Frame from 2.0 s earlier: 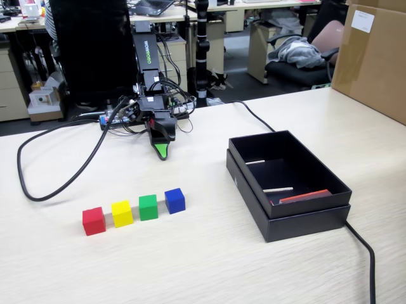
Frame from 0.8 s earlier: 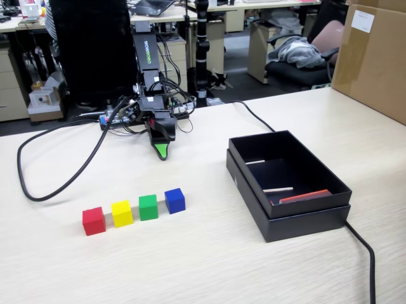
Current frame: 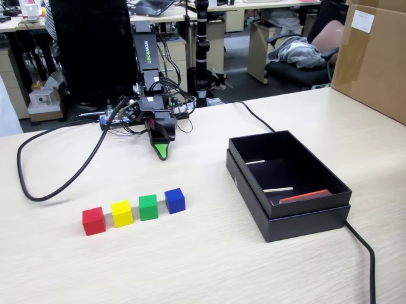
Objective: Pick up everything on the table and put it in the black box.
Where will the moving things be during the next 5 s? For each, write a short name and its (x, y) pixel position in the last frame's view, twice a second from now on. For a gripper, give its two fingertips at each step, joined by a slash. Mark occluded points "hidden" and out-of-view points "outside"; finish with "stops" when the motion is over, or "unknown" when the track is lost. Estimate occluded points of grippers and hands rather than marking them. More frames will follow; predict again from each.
red cube: (94, 221) (94, 221) (94, 221) (94, 221) (94, 221) (90, 217) (150, 129) (221, 134) (255, 155) (260, 167) (261, 167)
black robot gripper: (164, 159)/(172, 140) (157, 156)/(161, 151) (126, 154)/(119, 159) (95, 198)/(84, 210) (96, 208)/(84, 235) (91, 219)/(84, 230) (150, 134)/(151, 139) (217, 136)/(227, 143) (245, 145)/(258, 155) (214, 140)/(223, 144) (162, 121)/(164, 115)

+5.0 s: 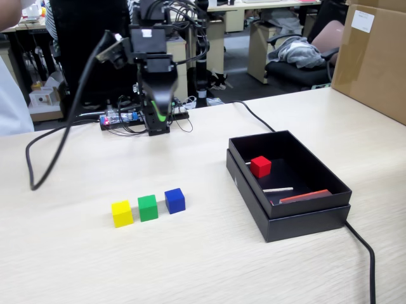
yellow cube: (122, 213) (122, 213) (122, 213) (131, 202) (176, 143) (247, 132) (268, 152) (287, 174) stops
green cube: (148, 208) (148, 208) (148, 208) (148, 208) (148, 208) (148, 208) (148, 209) (147, 210) (147, 209) (147, 209) (158, 203)
black robot gripper: (162, 121)/(164, 115) (130, 162)/(115, 172) (121, 191)/(115, 210) (129, 204)/(127, 217) (169, 150)/(177, 156) (240, 139)/(255, 141) (254, 147)/(269, 152) (235, 144)/(252, 147) (203, 168)/(215, 174) (172, 191)/(178, 201) (156, 204)/(160, 216)

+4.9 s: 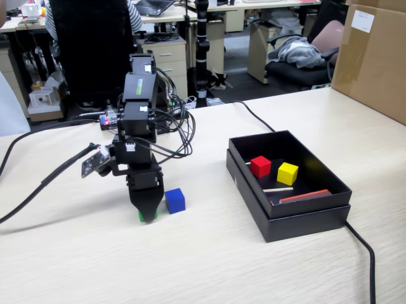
green cube: (147, 209) (200, 178) (253, 146) (270, 151) (275, 159) stops
blue cube: (175, 201) (175, 201) (175, 201) (175, 201) (175, 201) (175, 201) (175, 201) (174, 198) (247, 130) (270, 138) (269, 163)
black robot gripper: (147, 210)/(148, 223) (196, 179)/(204, 189) (246, 148)/(260, 154) (256, 147)/(276, 154) (232, 151)/(252, 158) (173, 149)/(184, 157) (169, 189)/(173, 203) (172, 201)/(174, 212) (240, 136)/(257, 137) (262, 139)/(280, 145) (259, 144)/(283, 148)

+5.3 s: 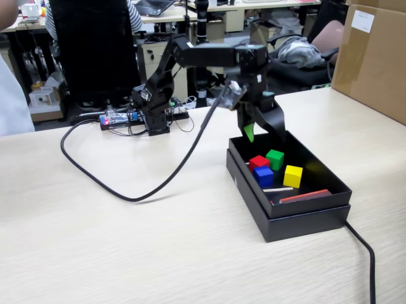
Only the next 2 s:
black robot gripper: (251, 142)/(283, 140) (213, 148)/(234, 143) (176, 153)/(185, 145) (167, 157)/(171, 142) (172, 158)/(175, 141)

